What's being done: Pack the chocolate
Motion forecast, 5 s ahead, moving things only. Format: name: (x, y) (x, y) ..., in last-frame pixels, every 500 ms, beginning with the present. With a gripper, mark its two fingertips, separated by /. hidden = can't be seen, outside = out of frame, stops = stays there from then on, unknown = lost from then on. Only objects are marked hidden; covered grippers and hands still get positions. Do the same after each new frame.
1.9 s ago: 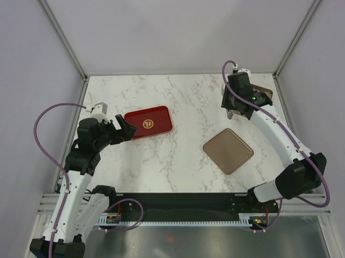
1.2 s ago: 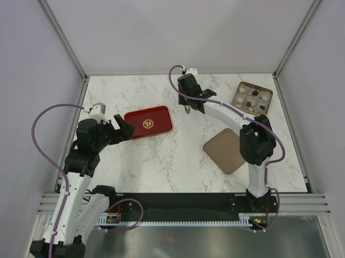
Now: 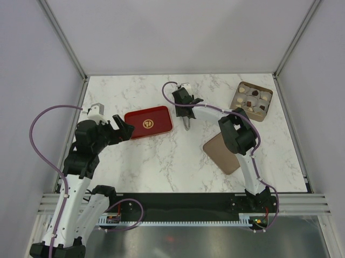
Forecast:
brown square lid: (228, 151) (228, 151) (228, 151) (228, 151) (228, 151) (228, 151) (228, 151) (225, 149) (215, 141) (194, 126) (191, 121)
robot's left gripper: (117, 130)/(133, 126) (117, 130)/(133, 126) (121, 131)/(136, 128) (145, 133)/(158, 134) (185, 128)/(194, 131) (205, 133)/(212, 137) (205, 137)/(212, 141) (206, 140)/(206, 140) (197, 135)/(197, 135) (174, 123)/(174, 123) (170, 120)/(170, 120)
robot's right gripper: (181, 113)/(189, 111) (180, 114)/(194, 112) (185, 105)/(202, 104) (206, 107)/(225, 109) (226, 113)/(245, 117) (234, 117)/(253, 121) (238, 119)/(258, 123) (230, 119)/(251, 121) (218, 110)/(239, 107) (189, 121)/(205, 107) (173, 151)/(180, 133)

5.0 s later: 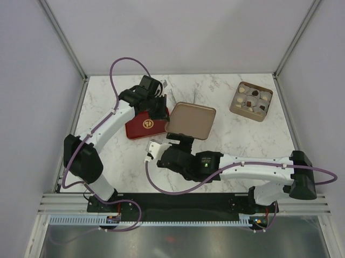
brown square lid: (191, 120) (187, 127) hidden hidden hidden (223, 81) (239, 75) (249, 77) (252, 84) (250, 89) (249, 93)
robot's left gripper: (169, 120)/(169, 120) (165, 126)/(165, 126) (163, 129)/(163, 129) (160, 120)/(164, 119) (134, 94)/(151, 89) (133, 116)/(150, 112) (136, 125)/(152, 122) (137, 127)/(153, 126) (140, 127)/(155, 126) stops
robot's right gripper: (173, 151)/(180, 134) (180, 142)/(182, 129) (183, 137)/(184, 132) (182, 136)/(183, 134) (184, 118)/(186, 116) (228, 78)/(229, 79) (246, 71)/(247, 73) (251, 74)/(251, 76) (258, 79)/(259, 81) (256, 88)/(256, 89) (260, 88)/(260, 91)

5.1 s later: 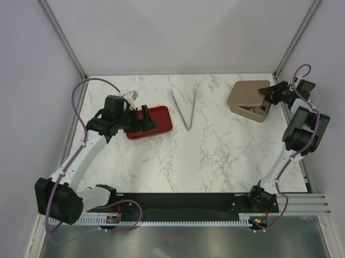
brown square lid: (249, 94) (241, 94) (241, 94) (241, 94) (241, 94) (240, 94) (245, 95) (250, 96) (253, 97) (256, 98) (258, 99)
robot's right gripper: (259, 91)/(260, 94) (267, 98)/(267, 99) (259, 93)/(262, 99) (257, 93)/(263, 101) (254, 95)/(259, 102) (255, 96)/(257, 98) (260, 97)/(261, 99) (266, 98)/(267, 100) (270, 99)/(271, 101) (272, 101)/(273, 103) (275, 104)/(278, 108)

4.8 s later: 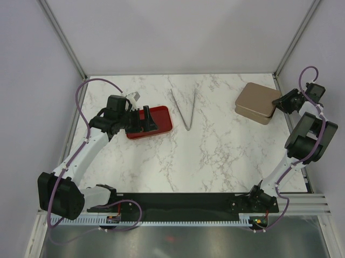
robot's left gripper: (143, 129)/(157, 128) (143, 129)/(157, 128) (143, 129)/(157, 128) (143, 129)/(157, 128) (143, 129)/(157, 128) (143, 129)/(157, 127) (142, 127)/(157, 126) (141, 126)/(156, 126) (139, 121)/(153, 123) (134, 118)/(149, 122) (135, 117)/(150, 122)
robot's right gripper: (274, 102)/(276, 106) (276, 105)/(280, 109) (276, 105)/(278, 108) (278, 106)/(279, 107) (278, 107)/(281, 111) (275, 103)/(280, 108) (257, 95)/(257, 96) (254, 99)/(256, 101) (222, 90)/(238, 93) (218, 104)/(234, 105) (229, 109)/(247, 112)

